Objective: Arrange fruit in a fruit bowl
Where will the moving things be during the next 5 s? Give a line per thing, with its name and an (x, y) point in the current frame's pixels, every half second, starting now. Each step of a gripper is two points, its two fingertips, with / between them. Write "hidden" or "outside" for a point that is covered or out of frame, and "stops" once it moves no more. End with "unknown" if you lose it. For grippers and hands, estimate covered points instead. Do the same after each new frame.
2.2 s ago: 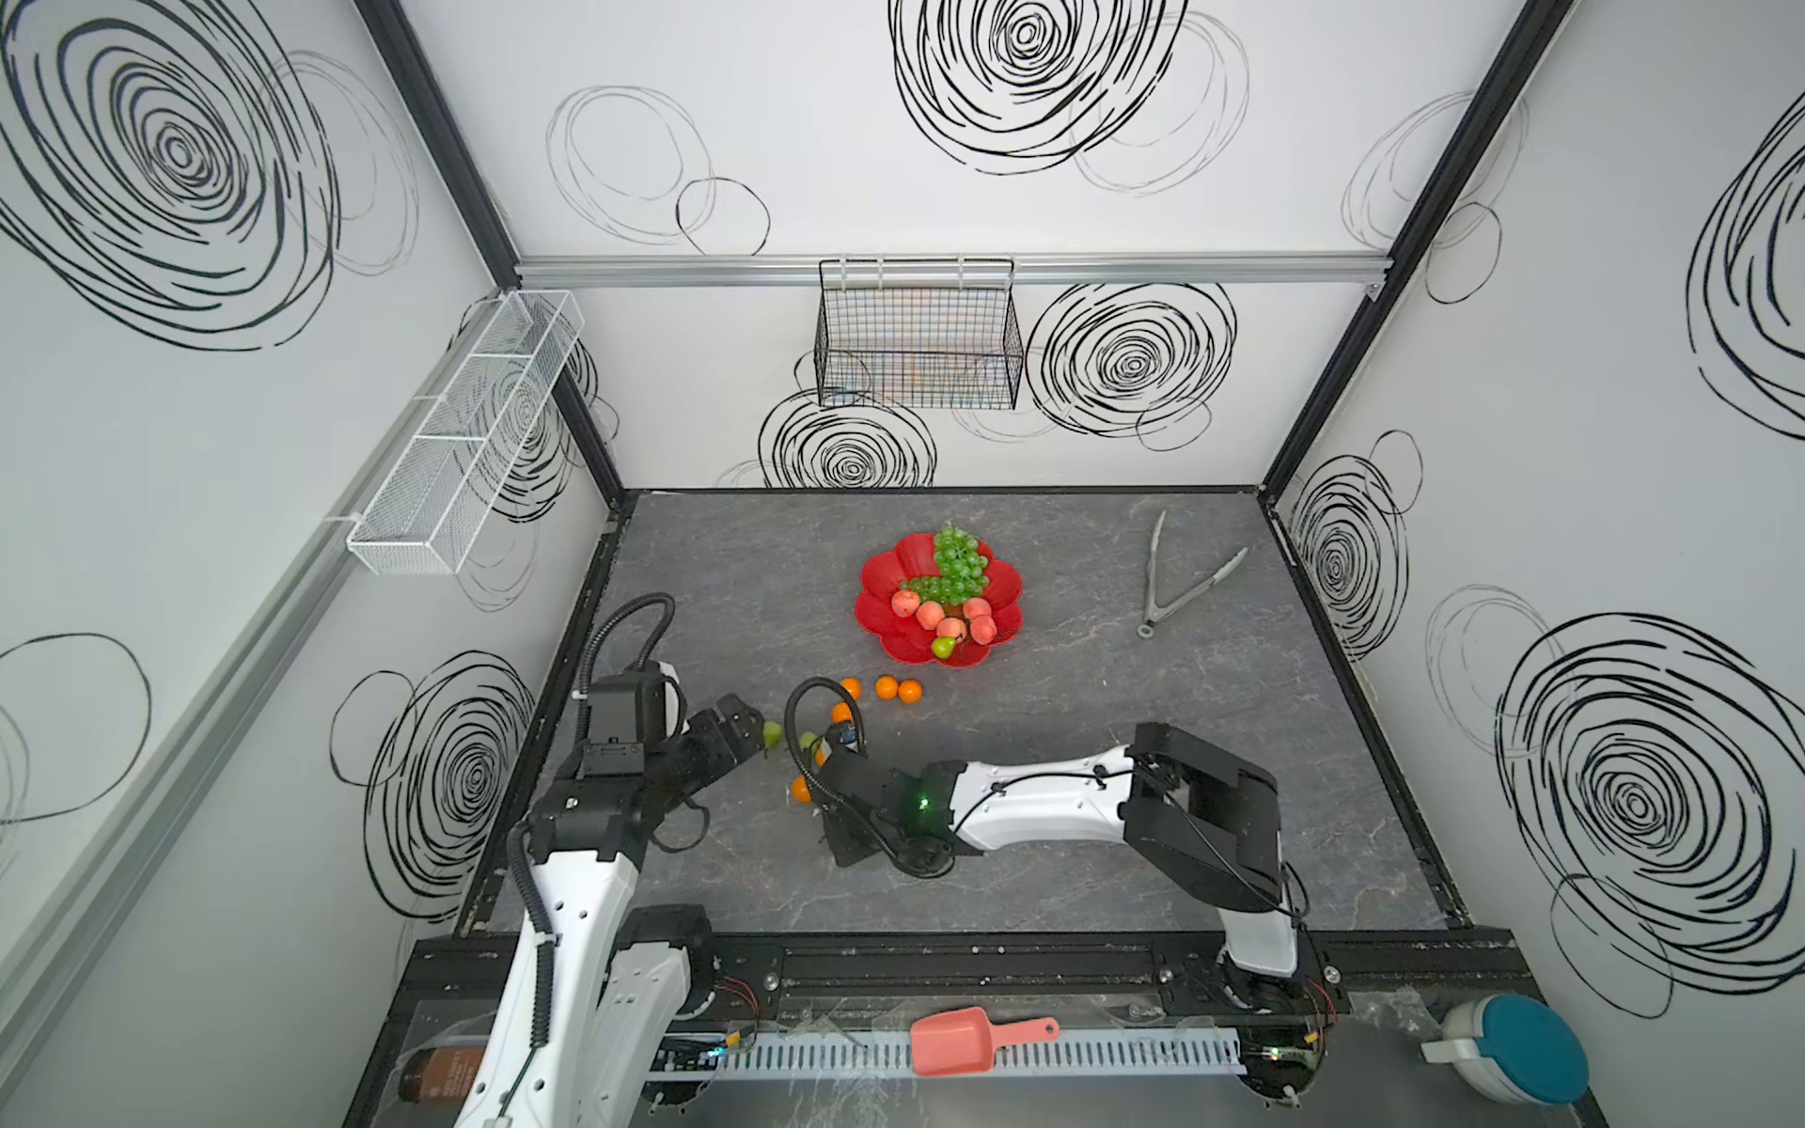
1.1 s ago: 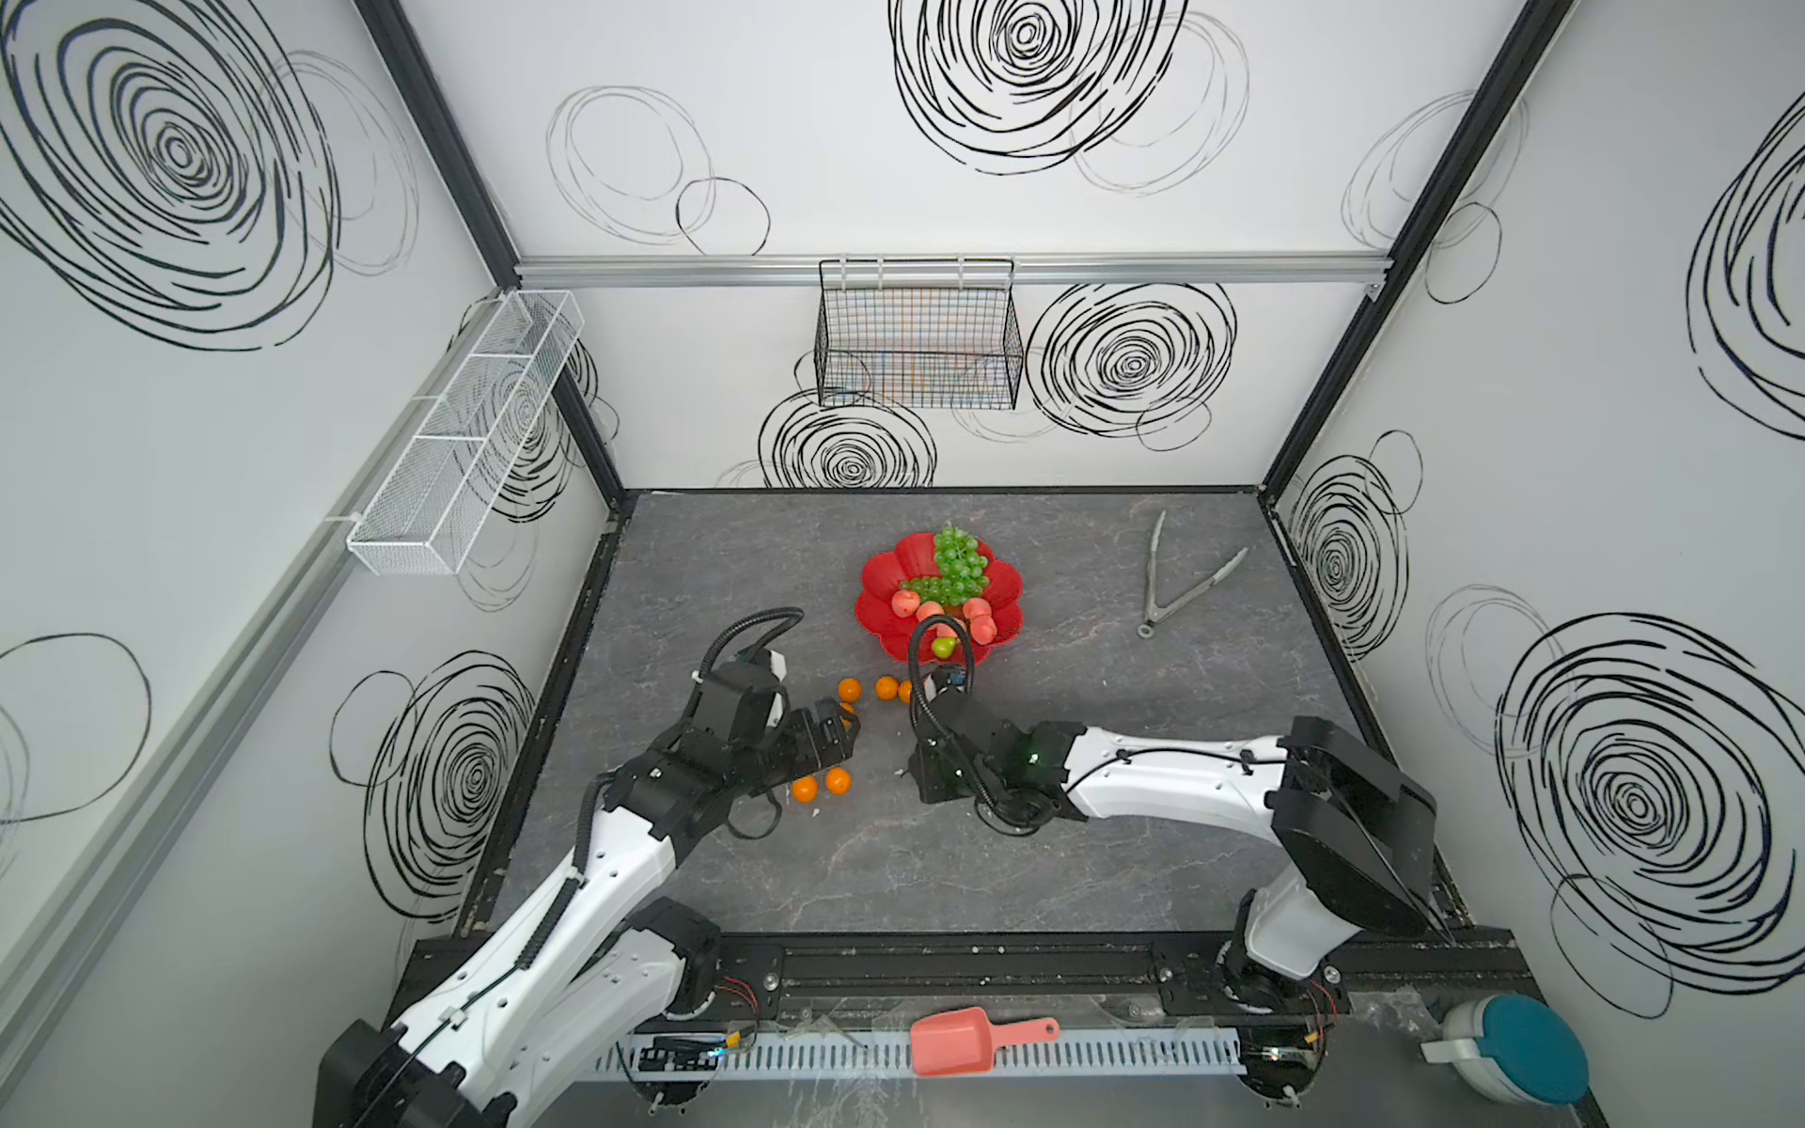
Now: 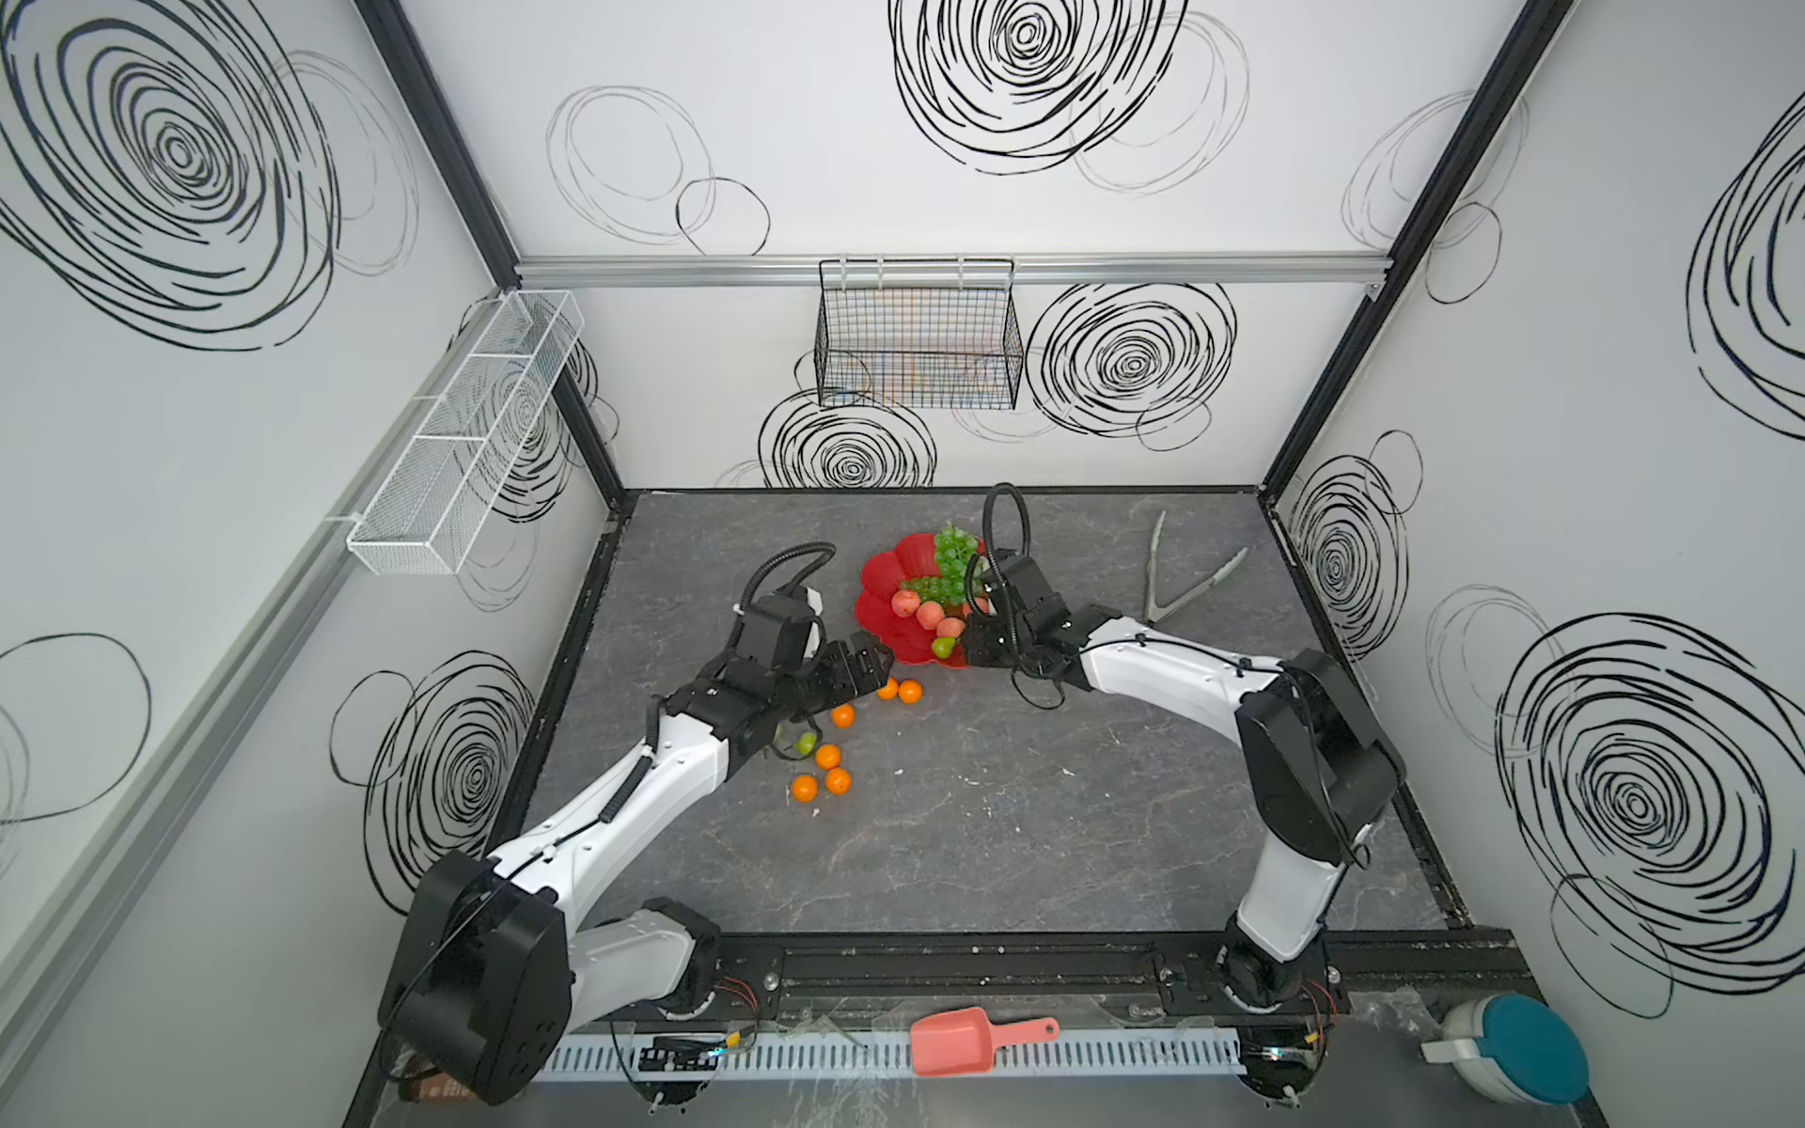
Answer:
left gripper: (883, 646)/(891, 677) (880, 640)/(888, 671) (836, 643)/(847, 674) (793, 645)/(806, 676) (733, 663)/(750, 694) (717, 670)/(736, 701) (716, 673)/(735, 704) (717, 674)/(736, 705) (719, 674)/(737, 705) (724, 672)/(743, 703) (747, 665)/(764, 696)
right gripper: (967, 637)/(970, 660) (962, 634)/(965, 660) (930, 649)/(936, 675) (898, 663)/(908, 691) (832, 702)/(849, 730) (797, 723)/(821, 744) (792, 734)/(817, 753) (793, 737)/(818, 756) (796, 739)/(817, 759) (799, 742)/(816, 759) (808, 723)/(825, 740)

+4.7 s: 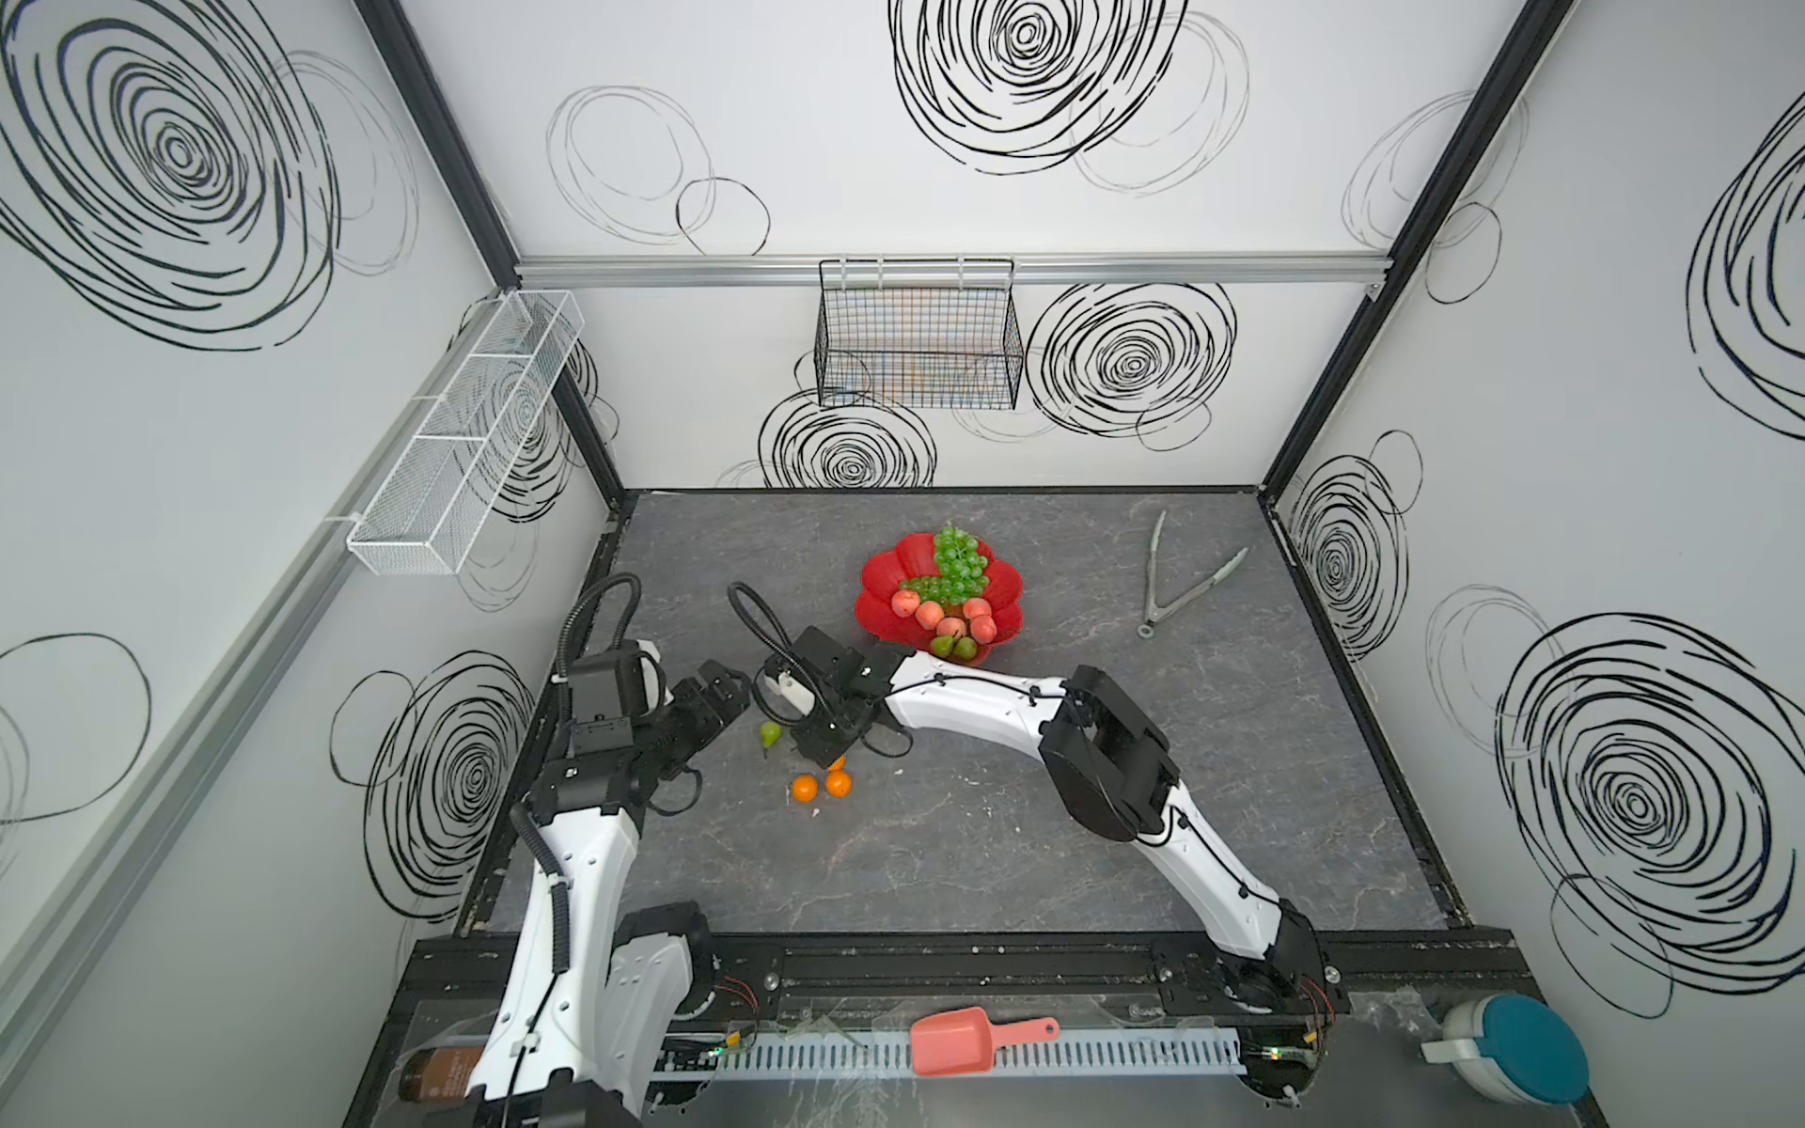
left gripper: (733, 668)/(750, 699) (756, 663)/(773, 694) (832, 671)/(840, 705) (870, 681)/(875, 714) (901, 688)/(904, 722) (896, 688)/(899, 722) (876, 682)/(881, 716) (842, 676)/(849, 710) (799, 670)/(809, 704) (741, 668)/(755, 700) (703, 667)/(719, 698)
right gripper: (801, 742)/(818, 759) (812, 711)/(829, 728) (880, 685)/(897, 702) (921, 660)/(935, 679) (953, 642)/(965, 661) (949, 647)/(960, 667) (942, 641)/(955, 664) (930, 648)/(946, 673) (904, 670)/(921, 695) (827, 699)/(846, 722) (773, 713)/(793, 736)

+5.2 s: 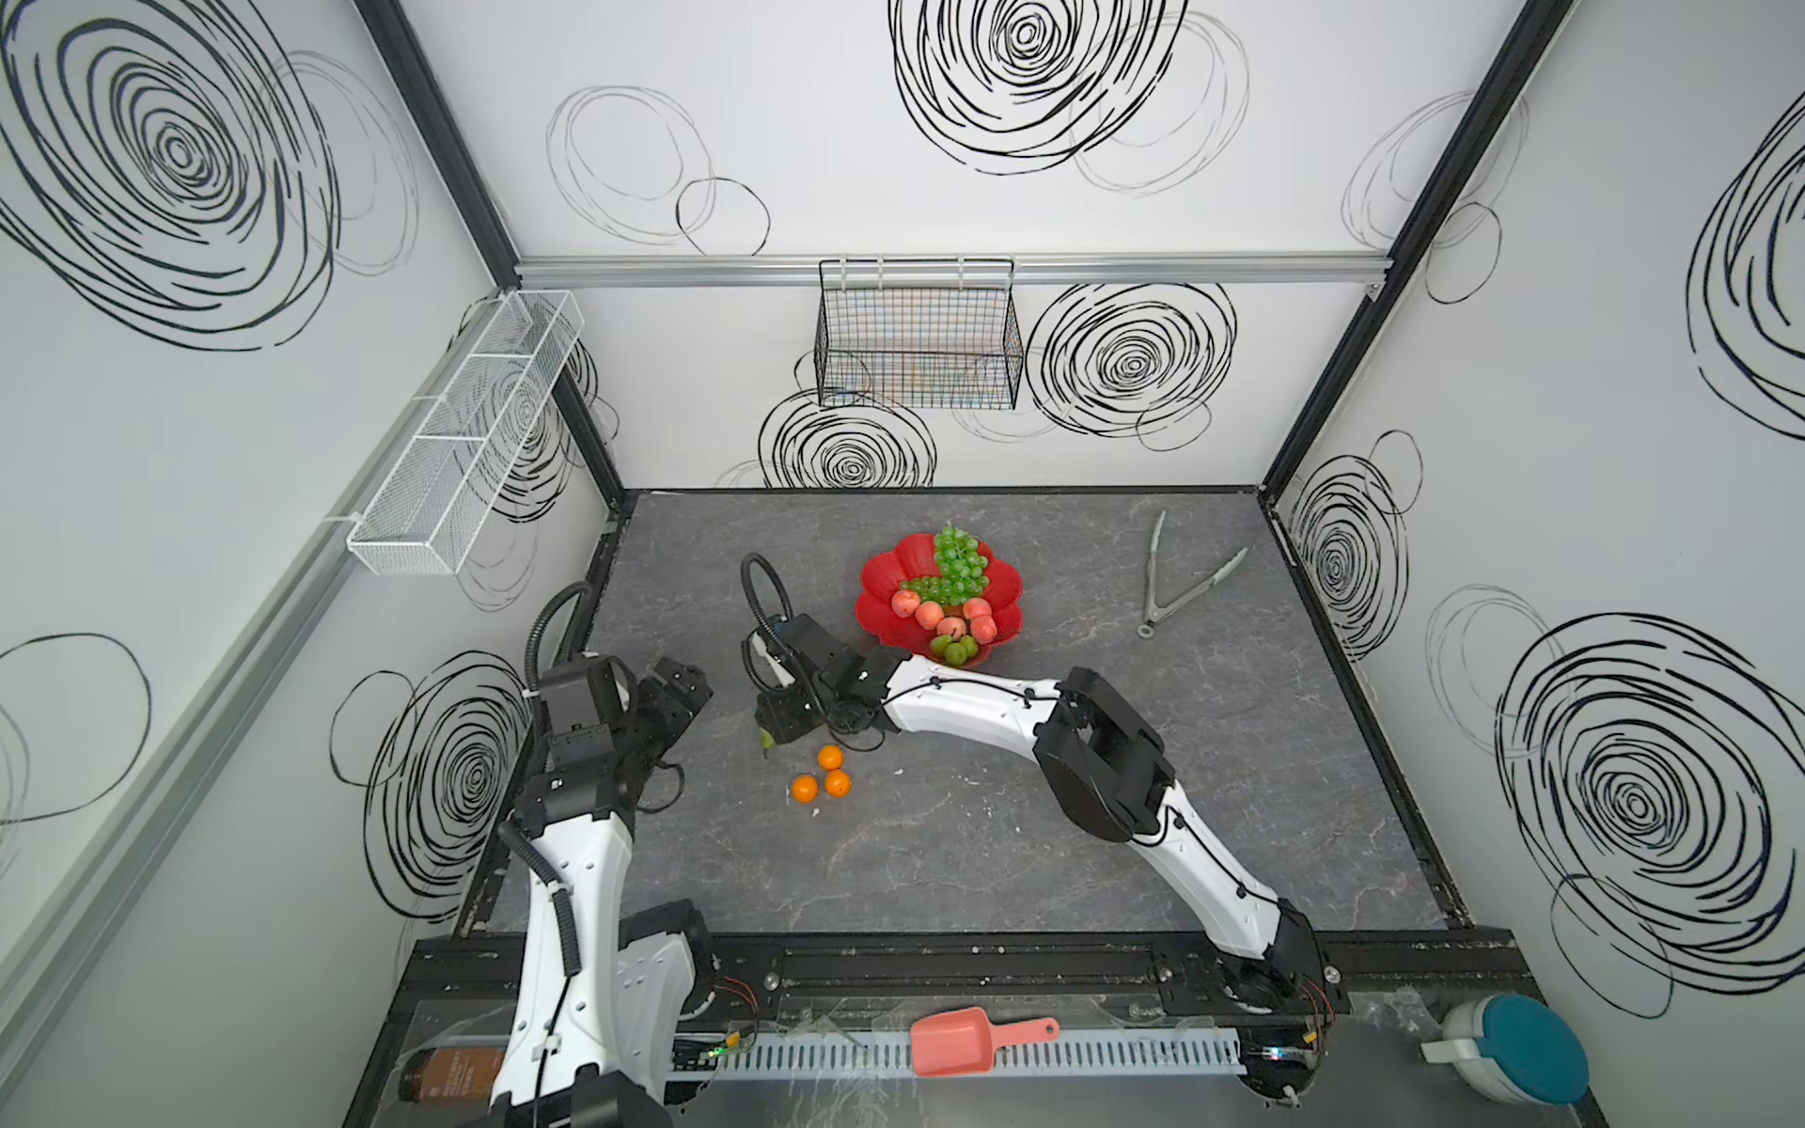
small green pear: (770, 733) hidden hidden hidden hidden hidden hidden hidden hidden hidden (970, 654)
left gripper: (694, 666)/(711, 697) (695, 666)/(712, 697) (697, 666)/(714, 697) (700, 664)/(716, 695) (716, 657)/(730, 688) (798, 654)/(807, 685) (883, 663)/(886, 694) (910, 671)/(910, 702) (906, 669)/(906, 702) stops
right gripper: (759, 719)/(778, 742) (756, 724)/(775, 746) (754, 729)/(773, 751) (759, 732)/(773, 752) (762, 725)/(776, 744) (852, 674)/(863, 697) (951, 640)/(959, 663) (972, 638)/(978, 660) (963, 640)/(971, 662) (959, 638)/(968, 663) (965, 618)/(973, 646)

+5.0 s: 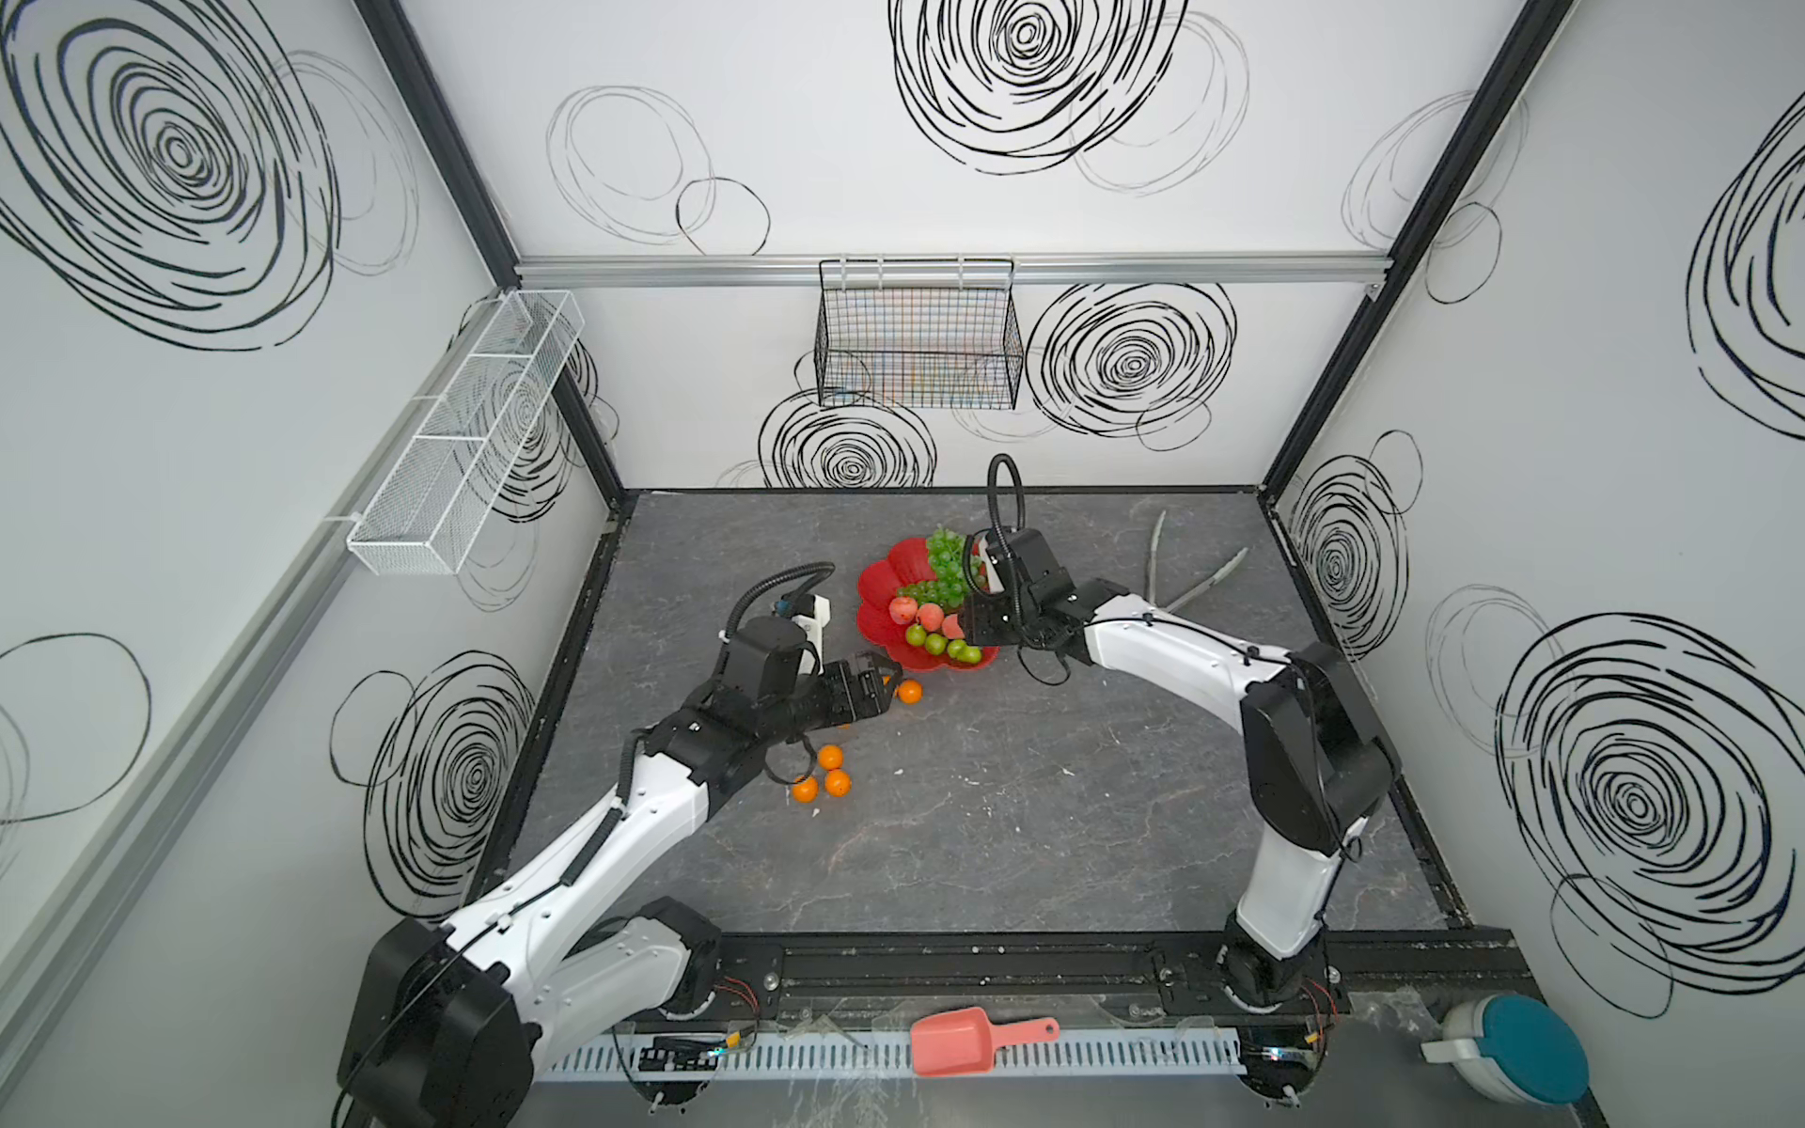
left gripper: (894, 663)/(897, 697) (821, 668)/(829, 702) (798, 677)/(809, 708) (836, 684)/(842, 717) (843, 685)/(849, 719) (843, 685)/(849, 719) (843, 685)/(849, 719) (852, 690)/(858, 724) (893, 689)/(894, 722) (922, 663)/(922, 696) (934, 639)/(934, 670)
right gripper: (965, 618)/(973, 646) (888, 663)/(902, 691) (869, 691)/(880, 719) (885, 691)/(896, 719) (893, 689)/(902, 717) (890, 688)/(896, 712) (886, 686)/(894, 708) (899, 692)/(908, 715) (948, 662)/(954, 685) (1003, 612)/(1006, 634) (997, 588)/(1000, 611)

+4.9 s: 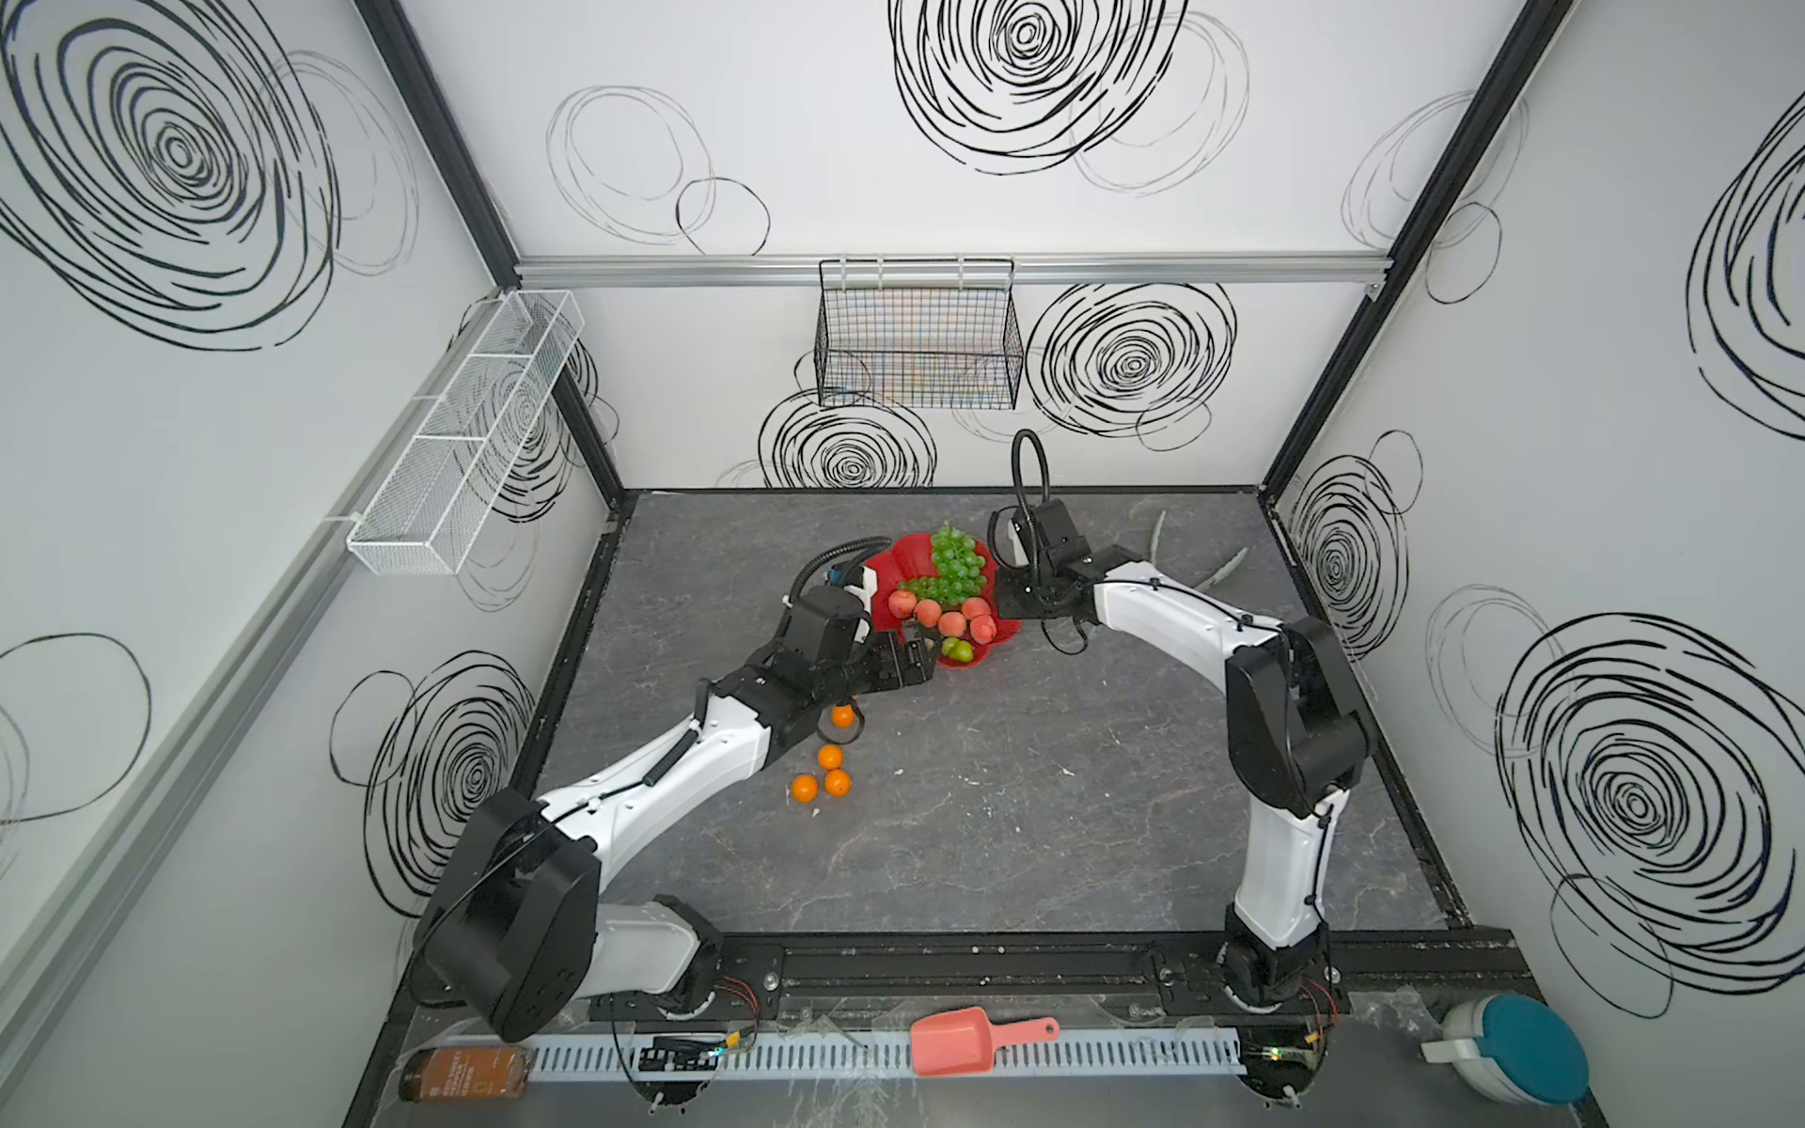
left gripper: (934, 640)/(934, 671) (934, 633)/(935, 664) (930, 627)/(933, 658) (894, 632)/(897, 663) (833, 672)/(840, 705) (813, 678)/(821, 712) (807, 671)/(815, 705) (807, 657)/(817, 689) (807, 654)/(818, 685) (807, 654)/(818, 685) (830, 666)/(839, 698)
right gripper: (998, 589)/(1001, 612) (991, 582)/(996, 605) (987, 575)/(993, 600) (981, 578)/(987, 606) (916, 674)/(926, 703) (883, 694)/(893, 722) (868, 687)/(876, 715) (864, 671)/(872, 699) (863, 671)/(871, 694) (863, 671)/(871, 694) (879, 691)/(888, 714)

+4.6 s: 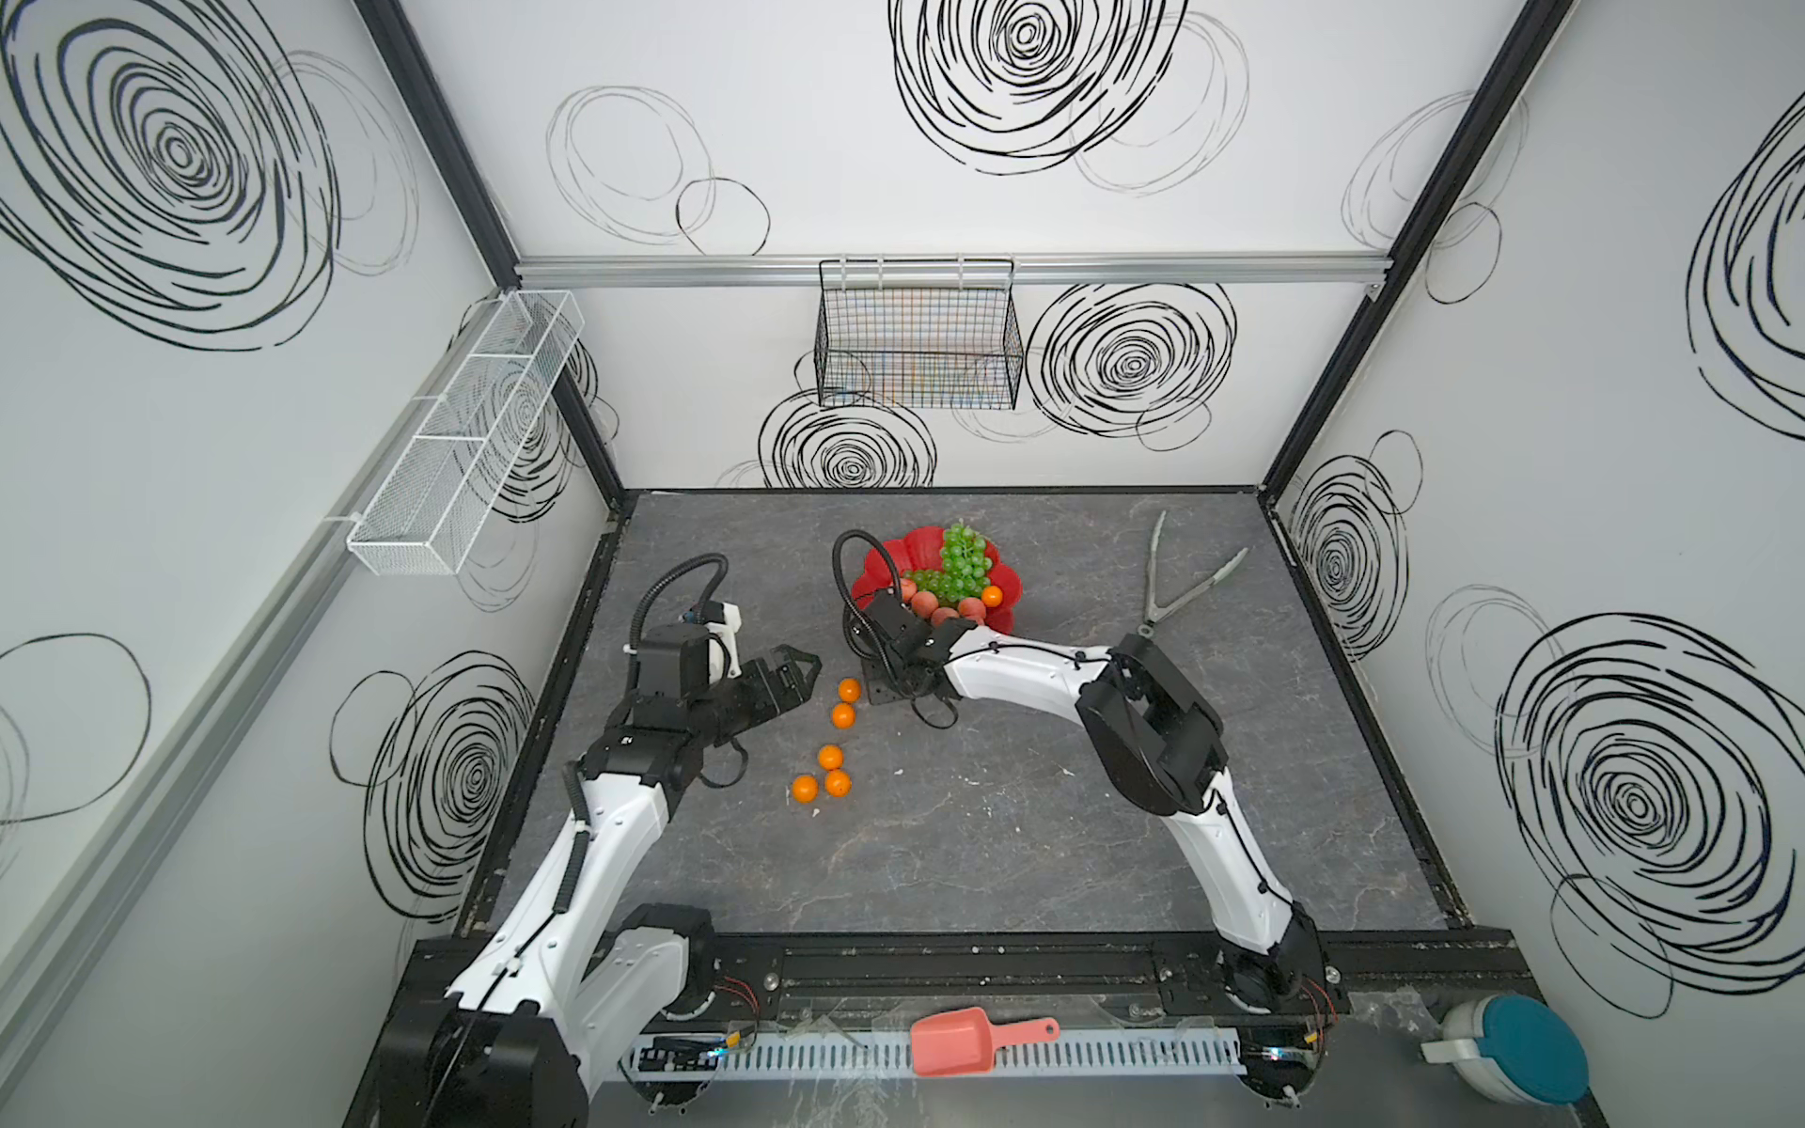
left gripper: (807, 654)/(818, 685) (836, 668)/(845, 701) (871, 684)/(874, 718) (905, 687)/(905, 721) (933, 656)/(930, 689) (953, 640)/(951, 671) (953, 637)/(951, 668) (951, 634)/(949, 666) (941, 632)/(940, 668) (899, 662)/(899, 699) (834, 681)/(839, 716)
right gripper: (863, 671)/(871, 694) (883, 696)/(892, 719) (904, 714)/(912, 737) (952, 686)/(959, 709) (1003, 628)/(1006, 650) (997, 600)/(1003, 622) (988, 596)/(996, 618) (981, 591)/(990, 614) (979, 586)/(988, 613) (947, 624)/(958, 653) (883, 680)/(897, 708)

